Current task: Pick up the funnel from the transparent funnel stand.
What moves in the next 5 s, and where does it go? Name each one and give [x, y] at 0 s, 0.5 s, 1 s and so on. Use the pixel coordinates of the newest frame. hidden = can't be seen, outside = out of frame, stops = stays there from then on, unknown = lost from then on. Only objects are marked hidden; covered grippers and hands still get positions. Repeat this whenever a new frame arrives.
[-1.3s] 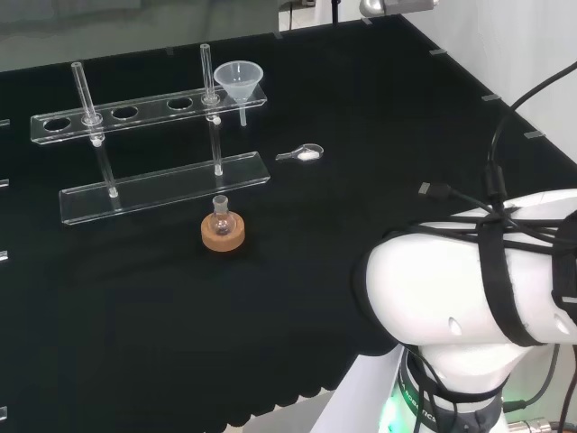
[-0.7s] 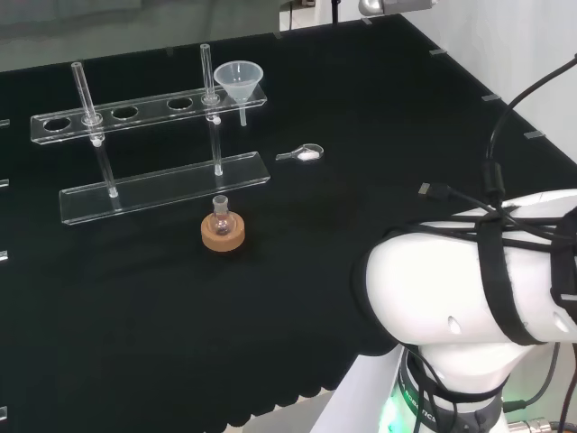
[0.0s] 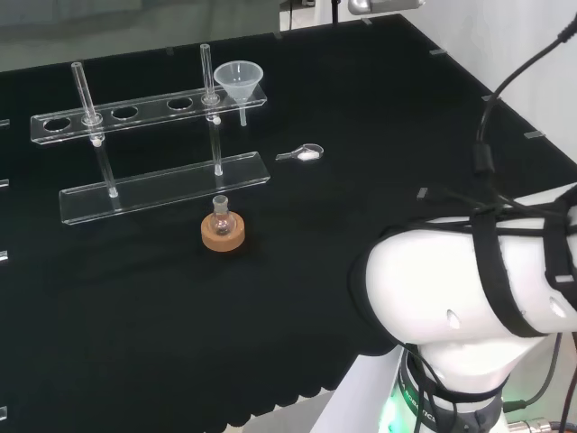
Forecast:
robot's hand: outside outside outside outside outside [219, 16] [218, 40] [220, 53] [223, 58] [221, 66] [217, 70]

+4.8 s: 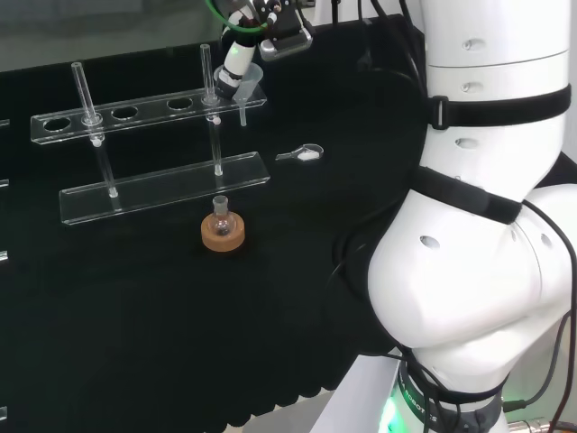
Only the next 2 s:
robot's hand: [218, 69] [217, 71] [218, 69] [219, 74] [230, 82]

